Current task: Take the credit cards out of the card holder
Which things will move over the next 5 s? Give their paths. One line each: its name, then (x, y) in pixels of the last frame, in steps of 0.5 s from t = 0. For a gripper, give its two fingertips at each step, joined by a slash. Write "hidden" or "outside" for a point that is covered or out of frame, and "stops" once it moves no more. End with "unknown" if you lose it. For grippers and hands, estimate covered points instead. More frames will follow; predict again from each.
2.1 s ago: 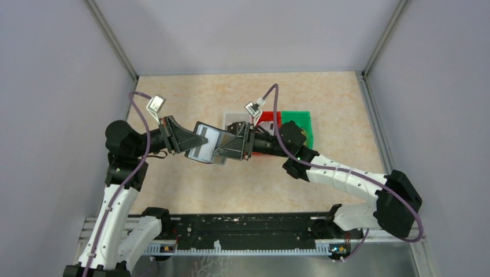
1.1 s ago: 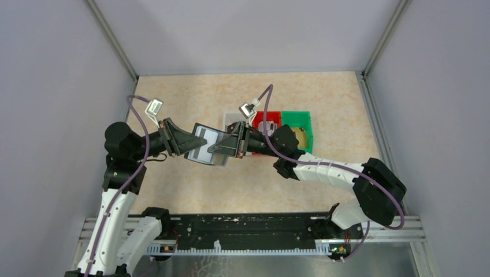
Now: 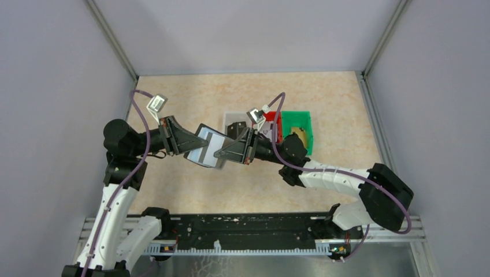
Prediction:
black card holder with clear sleeves: (209, 147) (209, 148) (209, 148) (209, 147) (207, 146) (207, 152) (206, 154) (206, 155) (206, 156) (205, 160) (204, 165)
silver card with black stripe: (211, 149) (214, 152) (214, 152) (225, 151) (248, 141) (264, 133) stops
robot's left gripper: (207, 142)/(207, 142) (207, 142)/(207, 142) (207, 143)/(207, 143) (206, 143)/(206, 143) (205, 142)/(205, 142) (203, 148)/(203, 148) (202, 151)/(202, 151) (202, 152)/(202, 152) (201, 153)/(201, 153) (202, 154)/(202, 154) (201, 162)/(201, 162)
robot's right gripper: (215, 153)/(215, 153) (218, 156)/(218, 156) (217, 154)/(217, 154) (224, 158)/(224, 158) (254, 143)/(254, 143) (264, 135)/(264, 135) (265, 136)/(265, 136) (270, 132)/(270, 132) (268, 111)/(278, 111) (236, 132)/(242, 111) (209, 168)/(206, 146)

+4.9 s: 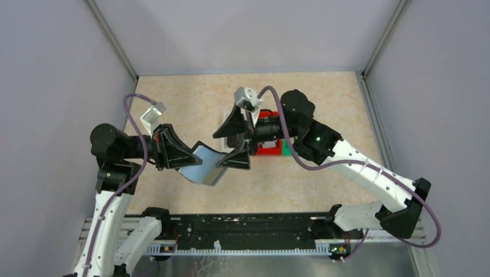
black card holder with clear sleeves: (204, 164) (206, 166) (210, 159) (209, 152) (205, 150) (205, 147) (205, 144) (205, 144) (204, 141) (203, 138) (201, 136)
robot's left gripper: (202, 160)/(202, 160) (201, 163)/(200, 164) (202, 151)/(200, 172) (201, 157)/(201, 162) (202, 155)/(202, 157) (202, 152)/(202, 152) (202, 146)/(202, 146) (202, 145)/(202, 145) (201, 144)/(201, 144) stops
robot's right gripper: (215, 164)/(212, 138) (204, 168)/(204, 168) (214, 154)/(214, 154) (211, 149)/(211, 149) (207, 148)/(207, 148) (215, 159)/(214, 152) (232, 170)/(228, 164) (232, 165)/(231, 162) (230, 161)/(230, 159) (226, 155)/(226, 154) (226, 149)/(227, 146)

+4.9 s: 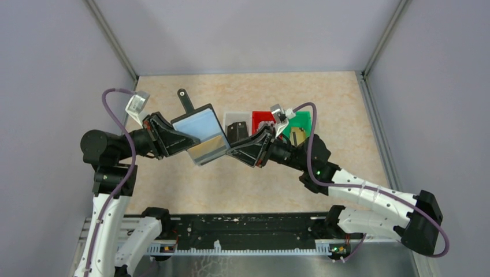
robot's left gripper: (200, 140)/(200, 140) (200, 141)/(200, 141) (202, 134)/(202, 145) (202, 144)/(203, 147) (203, 144)/(204, 145) (204, 147)/(204, 147) (203, 146)/(203, 146) (202, 145)/(202, 146) (202, 146)/(203, 149) (197, 132)/(205, 150) (191, 138)/(203, 164)
robot's right gripper: (226, 150)/(227, 148) (225, 147)/(226, 144) (223, 146)/(223, 146) (223, 144)/(223, 144) (224, 146)/(225, 143) (227, 153)/(226, 151) (225, 148)/(225, 147) (220, 146)/(220, 144) (217, 148)/(217, 148) (218, 149)/(218, 149) (210, 144)/(210, 144)

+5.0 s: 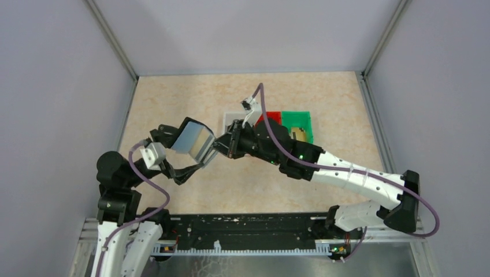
black card holder with clear sleeves: (196, 142) (193, 155) (190, 152) (189, 152) (190, 152) (198, 153) (205, 156) (215, 163) (212, 164) (215, 171) (214, 171)
robot's left gripper: (191, 137)/(203, 163) (187, 137)/(202, 162) (188, 139)/(202, 164) (187, 140)/(202, 165) (188, 141)/(201, 166) (190, 144)/(200, 163) (196, 152)/(198, 155) (199, 156)/(199, 157) (202, 163)/(202, 163) (202, 169)/(202, 169) (202, 162)/(203, 172)
robot's right gripper: (211, 144)/(212, 144) (207, 154)/(208, 154) (199, 150)/(199, 150) (199, 151)/(200, 151) (205, 151)/(206, 151) (220, 153)/(220, 153) (218, 156)/(218, 156) (219, 166)/(235, 146) (201, 170)/(205, 144) (203, 166)/(203, 164) (202, 164)/(202, 164)

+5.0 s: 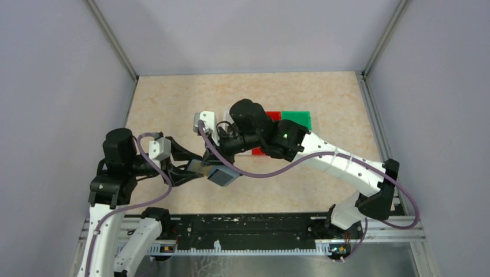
black card holder with clear sleeves: (214, 171) (209, 151) (205, 147) (205, 148) (208, 155) (208, 155) (208, 149) (207, 151) (206, 155) (206, 157) (204, 145)
robot's left gripper: (202, 157)/(203, 175) (201, 146)/(205, 168) (203, 151)/(202, 171) (204, 153)/(202, 168) (205, 153)/(204, 158) (206, 152)/(205, 153) (205, 146)/(204, 147) (203, 148)/(203, 149) (204, 145)/(203, 147) (203, 145)/(203, 145) (201, 132)/(201, 132)
robot's right gripper: (201, 163)/(201, 163) (208, 140)/(208, 140) (211, 134)/(211, 134) (212, 136)/(212, 136) (211, 144)/(211, 144) (212, 145)/(212, 145) (213, 143)/(213, 139) (209, 147)/(209, 147) (209, 153)/(209, 153) (208, 154)/(208, 153) (230, 132)/(231, 128)

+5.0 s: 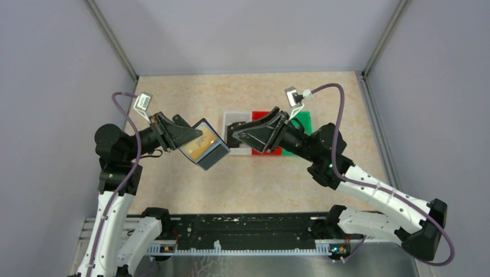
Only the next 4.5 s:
robot's right gripper: (231, 133)/(232, 128) (206, 151)/(208, 150) (201, 150)/(201, 150) (198, 148)/(198, 148) (200, 150)/(200, 150) (203, 152)/(202, 152) (197, 148)/(197, 148) (199, 152)/(198, 152) (193, 147)/(192, 147) (197, 147)/(197, 147)

